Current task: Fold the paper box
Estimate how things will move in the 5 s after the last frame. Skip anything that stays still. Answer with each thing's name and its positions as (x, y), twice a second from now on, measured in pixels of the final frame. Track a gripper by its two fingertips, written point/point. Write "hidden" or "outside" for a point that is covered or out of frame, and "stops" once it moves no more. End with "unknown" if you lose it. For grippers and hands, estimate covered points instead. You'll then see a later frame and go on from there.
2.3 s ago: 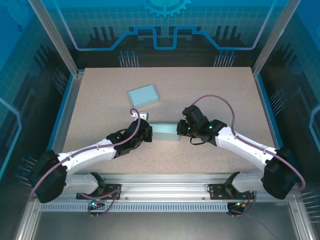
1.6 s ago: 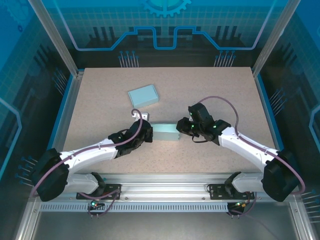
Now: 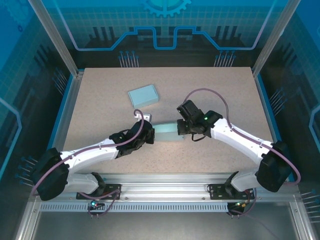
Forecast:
light blue paper box: (168, 132) (167, 131) (167, 131) (169, 130) (171, 129) (173, 128) stops
robot's left gripper: (151, 130)/(151, 130) (150, 129)/(150, 130) (149, 129)/(149, 129) (151, 128)/(152, 128) (153, 124)/(153, 124) (155, 122)/(155, 122) stops
robot's right gripper: (182, 127)/(182, 127) (179, 126)/(180, 126) (179, 126)/(180, 126) (181, 127)/(181, 127) (181, 127)/(182, 127) (183, 126)/(183, 126) (189, 128)/(194, 129) (187, 129)/(194, 128) (188, 126)/(191, 125) (189, 125)/(189, 125) (187, 125)/(188, 125)

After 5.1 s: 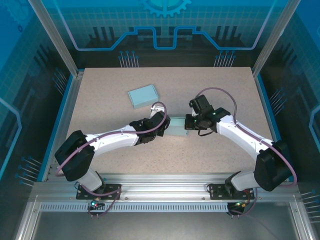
light blue paper box: (174, 127) (174, 125) (173, 125) (170, 125) (169, 125) stops
robot's left gripper: (157, 123)/(157, 123) (153, 125)/(160, 127) (149, 118)/(157, 121) (155, 124)/(156, 125) (151, 122)/(155, 124) (148, 116)/(153, 118) (150, 115)/(154, 118) (153, 117)/(153, 117) (153, 117)/(153, 117) (152, 119)/(152, 120) (152, 121)/(152, 121)

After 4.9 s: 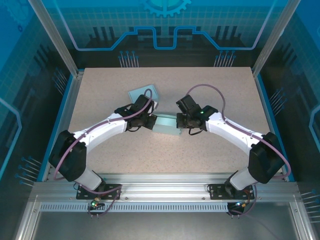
robot's left gripper: (152, 121)/(152, 121) (151, 122)/(152, 122) (148, 122)/(155, 125) (144, 115)/(158, 119) (145, 115)/(154, 114) (148, 120)/(153, 119) (150, 120)/(154, 119) (151, 120)/(155, 119) (151, 120)/(155, 120) (150, 122)/(153, 122) (147, 119)/(156, 122)
robot's right gripper: (181, 122)/(182, 122) (181, 123)/(182, 123) (183, 123)/(183, 123) (182, 123)/(182, 123) (181, 123)/(181, 123) (180, 123)/(181, 123) (175, 126)/(187, 124) (179, 119)/(191, 120) (179, 124)/(184, 125) (179, 120)/(183, 121) (179, 122)/(183, 122)

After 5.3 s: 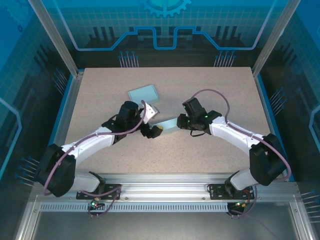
light blue paper box: (166, 126) (166, 127) (169, 134) (171, 134) (173, 117) (173, 114) stops
robot's left gripper: (153, 116)/(162, 128) (158, 123)/(164, 137) (161, 133)/(165, 149) (169, 133)/(174, 149) (170, 113)/(176, 124) (159, 106)/(169, 122) (110, 112)/(128, 117) (98, 118)/(116, 118) (105, 112)/(122, 114) (104, 109)/(120, 110) (105, 111)/(121, 111)
robot's right gripper: (180, 123)/(184, 123) (180, 125)/(185, 126) (187, 130)/(193, 131) (188, 129)/(205, 132) (199, 125)/(217, 129) (215, 119)/(234, 123) (216, 118)/(235, 120) (219, 114)/(238, 117) (216, 114)/(234, 116) (211, 113)/(229, 113) (204, 116)/(220, 113)

